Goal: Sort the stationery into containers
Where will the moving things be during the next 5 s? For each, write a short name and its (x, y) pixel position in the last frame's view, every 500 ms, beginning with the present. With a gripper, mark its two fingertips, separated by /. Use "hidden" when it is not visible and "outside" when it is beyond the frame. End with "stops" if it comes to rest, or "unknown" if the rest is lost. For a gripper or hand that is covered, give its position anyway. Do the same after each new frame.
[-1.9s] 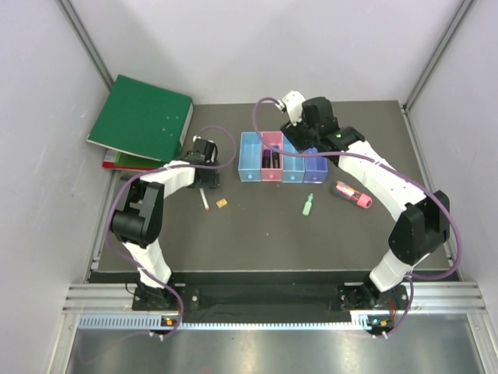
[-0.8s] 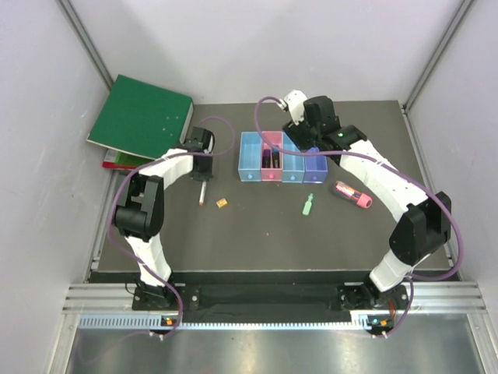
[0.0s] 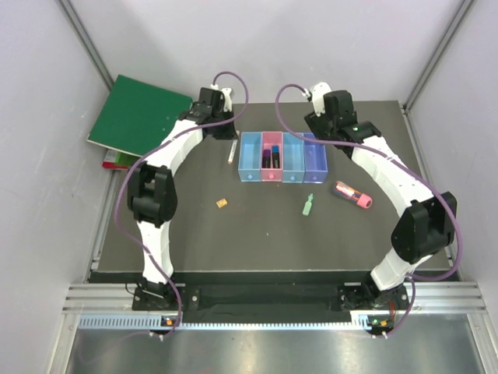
white pen with orange tip: (233, 149) (247, 147) (254, 158) stops
white marker with blue cap: hidden (144, 207) (144, 207) (144, 207) (144, 207) (144, 207) (144, 207) (144, 207) (149, 206) (152, 206) (153, 199)
robot's left gripper: (236, 137)/(236, 137) (250, 137)/(251, 137) (245, 138)/(258, 138) (188, 161)/(212, 170) (146, 192)/(172, 197) (141, 206)/(167, 209) (143, 203)/(167, 207) (139, 205)/(161, 208) (148, 207)/(155, 208) (152, 206)/(152, 206) (154, 206)/(154, 206)
robot's right gripper: (324, 132)/(342, 121) (324, 135)/(342, 124) (324, 134)/(343, 123) (327, 130)/(346, 119) (324, 144)/(348, 129) (315, 177)/(334, 158) (309, 203)/(329, 189) (307, 203)/(328, 190) (305, 204)/(326, 192) (309, 211)/(330, 201) (301, 218)/(322, 208)

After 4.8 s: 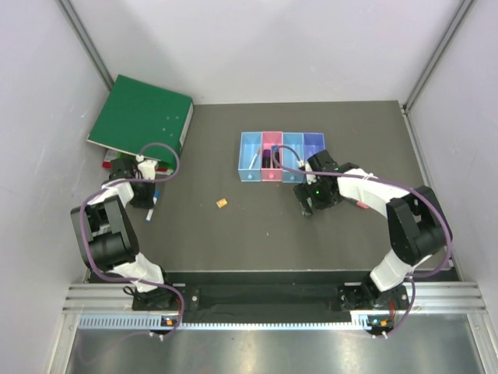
white marker with blue cap: (153, 206) (154, 187) (164, 164) (199, 144) (227, 139) (242, 135) (252, 140) (252, 146) (249, 154) (247, 157) (247, 157)
small green highlighter: (308, 205) (308, 205) (307, 205) (305, 206) (307, 208) (311, 205) (313, 173) (305, 146) (298, 148) (293, 151) (294, 151)
robot's left gripper: (153, 206)/(153, 206) (152, 194)/(152, 194) (162, 162)/(162, 162) (196, 136)/(196, 136) (227, 145)/(227, 145) (242, 135)/(242, 135) (252, 139)/(252, 139) (252, 147)/(253, 147) (248, 150)/(255, 151) (243, 145)/(254, 147) (227, 179)/(236, 185)
robot's right gripper: (307, 215)/(328, 206) (296, 214)/(317, 203) (297, 208)/(315, 199) (302, 205)/(308, 202) (303, 205)/(308, 203) (307, 204)/(312, 201) (310, 178)/(314, 175) (302, 140)/(307, 137) (292, 142)/(297, 140) (288, 148)/(292, 146) (289, 148)/(293, 145)

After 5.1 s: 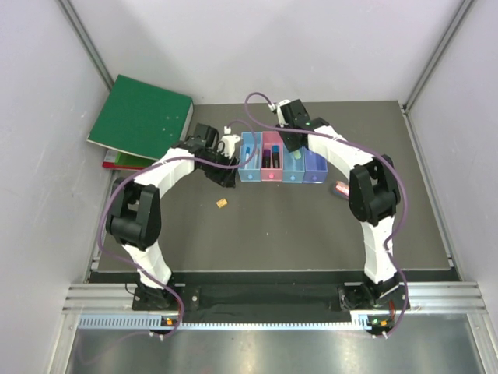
small green highlighter: (295, 150) (312, 145) (318, 144) (317, 152) (315, 158) stops
small yellow eraser: (222, 203) (222, 203) (222, 203) (222, 203) (222, 203) (220, 202) (219, 201) (218, 203) (259, 179) (293, 161) (309, 160)
robot's left gripper: (225, 180)/(235, 186) (222, 187)/(231, 194) (219, 188)/(229, 196) (217, 191)/(228, 199) (215, 198)/(226, 207) (220, 195)/(226, 201) (224, 197)/(224, 197) (223, 197)/(224, 197) (252, 163)/(253, 164) (300, 156)/(301, 156) (315, 150)/(316, 151)
robot's right gripper: (291, 146)/(295, 144) (309, 139)/(313, 137) (314, 139)/(319, 137) (314, 149)/(318, 147) (308, 151)/(323, 144) (311, 142)/(327, 134) (319, 135)/(334, 128) (321, 134)/(337, 127) (344, 137)/(370, 130) (353, 168)/(378, 157) (368, 175)/(394, 166)

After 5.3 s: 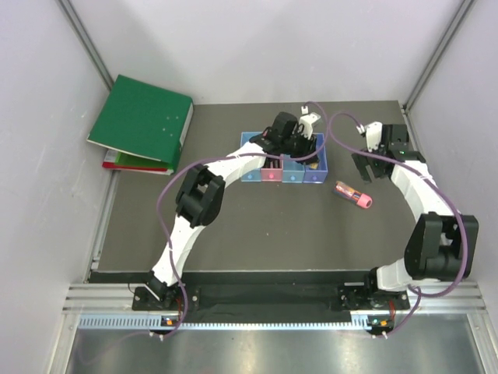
pencil tube with pink cap: (352, 195) (352, 195) (352, 195) (353, 193) (354, 189) (356, 181) (350, 175) (342, 171) (335, 170) (329, 169) (328, 169)
robot's left gripper: (314, 158)/(318, 160) (309, 152)/(319, 160) (276, 140)/(294, 156) (238, 143)/(258, 159) (232, 151)/(251, 169) (246, 157)/(263, 172) (272, 143)/(284, 166) (289, 144)/(289, 173) (299, 136)/(298, 162) (309, 145)/(305, 170) (314, 156)/(307, 178)
robot's right gripper: (368, 177)/(395, 166) (363, 196)/(386, 179) (357, 209)/(374, 191) (359, 207)/(367, 195) (362, 203)/(367, 195) (367, 195)/(374, 186) (364, 182)/(371, 172) (352, 187)/(356, 177) (343, 188)/(347, 179) (339, 186)/(343, 177) (338, 186)/(342, 176)

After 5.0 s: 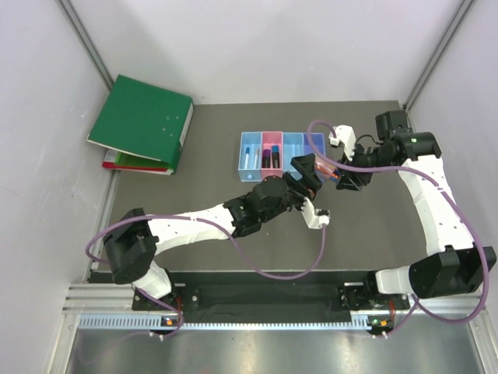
pencil tube with pink cap: (328, 169) (327, 170) (325, 171) (321, 168) (316, 166) (311, 159) (311, 156) (314, 153) (316, 151) stops
robot's left gripper: (315, 157)/(307, 178) (319, 159)/(312, 181) (319, 164)/(315, 174) (317, 163)/(314, 174) (306, 159)/(305, 170) (297, 151)/(297, 162) (297, 149)/(297, 159) (301, 150)/(301, 160) (305, 146)/(305, 157) stops
robot's right gripper: (338, 186)/(342, 176) (337, 185)/(341, 175) (335, 186)/(339, 176) (330, 190)/(339, 167) (330, 173)/(345, 157) (330, 164)/(333, 163) (330, 162)/(329, 160) (329, 162)/(327, 159) stops

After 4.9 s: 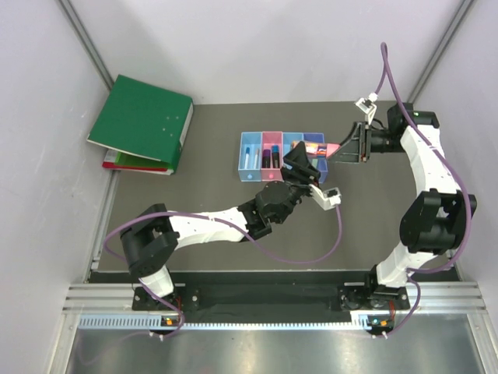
pencil tube with pink cap: (316, 150) (315, 151) (314, 152) (315, 141) (312, 134) (302, 141) (296, 149) (295, 158) stops
robot's left gripper: (304, 144)/(305, 155) (300, 148)/(302, 169) (277, 144)/(285, 167) (250, 145)/(262, 170) (210, 135)/(231, 158) (193, 140)/(218, 161) (189, 144)/(214, 165) (185, 145)/(211, 165) (185, 148)/(211, 168) stops
robot's right gripper: (327, 159)/(326, 157) (326, 161)/(326, 158) (327, 160)/(327, 156) (334, 160)/(339, 155) (321, 136)/(326, 127) (308, 145)/(311, 135) (307, 150)/(309, 140) (303, 162)/(304, 152) (300, 165)/(301, 156) (298, 170)/(300, 149) (295, 160)/(302, 136)

